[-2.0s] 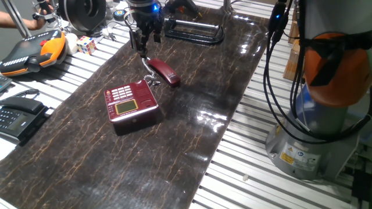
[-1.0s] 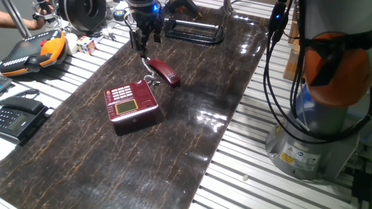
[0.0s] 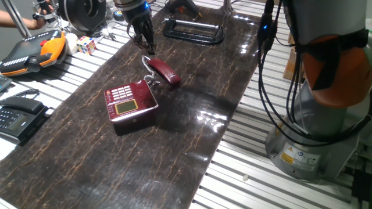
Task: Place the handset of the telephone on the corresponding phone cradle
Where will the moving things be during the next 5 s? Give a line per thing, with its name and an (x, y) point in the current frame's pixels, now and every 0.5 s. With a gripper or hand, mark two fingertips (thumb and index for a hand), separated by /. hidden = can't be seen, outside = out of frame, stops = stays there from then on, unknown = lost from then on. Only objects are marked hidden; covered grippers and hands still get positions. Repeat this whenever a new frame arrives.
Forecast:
human hand: (45, 19)/(51, 8) (45, 19)/(51, 8) (45, 18)/(51, 7) (36, 13)/(43, 2) (23, 9)/(31, 1) (23, 9)/(31, 1) (25, 10)/(33, 2) (27, 12)/(34, 3) (26, 11)/(33, 2) (21, 9)/(28, 1) (20, 8)/(27, 1)
gripper: (152, 53)/(153, 50) (153, 51)/(153, 51) (153, 51)/(153, 51) (153, 52)/(153, 52) (153, 52)/(153, 52) (153, 52)/(153, 51) (149, 54)/(156, 47) (147, 57)/(160, 46) stops

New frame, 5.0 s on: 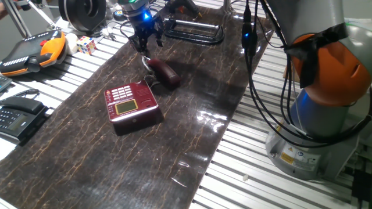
red telephone handset: (164, 71) (164, 71) (164, 71) (164, 71) (164, 71) (164, 71) (166, 71) (164, 69) (158, 64) (155, 68) (156, 71)
human hand: (20, 8)/(27, 1) (21, 9)/(29, 2) (23, 10)/(30, 2) (26, 10)/(33, 3) (27, 11)/(34, 3) (27, 12)/(35, 4) (27, 12)/(35, 4) (25, 11)/(32, 3) (18, 9)/(25, 2) stops
gripper: (149, 56)/(160, 46) (150, 59)/(162, 49) (150, 64)/(163, 55) (154, 68)/(168, 59) (155, 70)/(169, 61) (155, 71)/(168, 64) (157, 72)/(166, 67) (155, 70)/(164, 64) (149, 66)/(159, 60) (145, 71)/(156, 65) (146, 72)/(156, 66)

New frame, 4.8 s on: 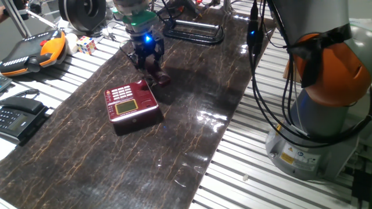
red telephone handset: (156, 71) (156, 72) (157, 71) (153, 72) (146, 82) (143, 89) (143, 91) stops
human hand: (17, 10)/(24, 2) (17, 10)/(24, 2) (16, 5)/(24, 1) (15, 3)/(23, 1) (15, 4)/(22, 1) (15, 6)/(23, 1) (16, 6)/(24, 1) (17, 6)/(24, 1) (17, 6)/(24, 1) (16, 5)/(23, 1) outside
gripper: (146, 72)/(157, 66) (146, 73)/(157, 66) (146, 73)/(157, 66) (144, 74)/(154, 67) (136, 81)/(147, 74) (132, 90)/(144, 84) (134, 91)/(146, 85) (135, 92)/(147, 86) (135, 93)/(149, 87) (132, 92)/(150, 84) (131, 83)/(149, 75)

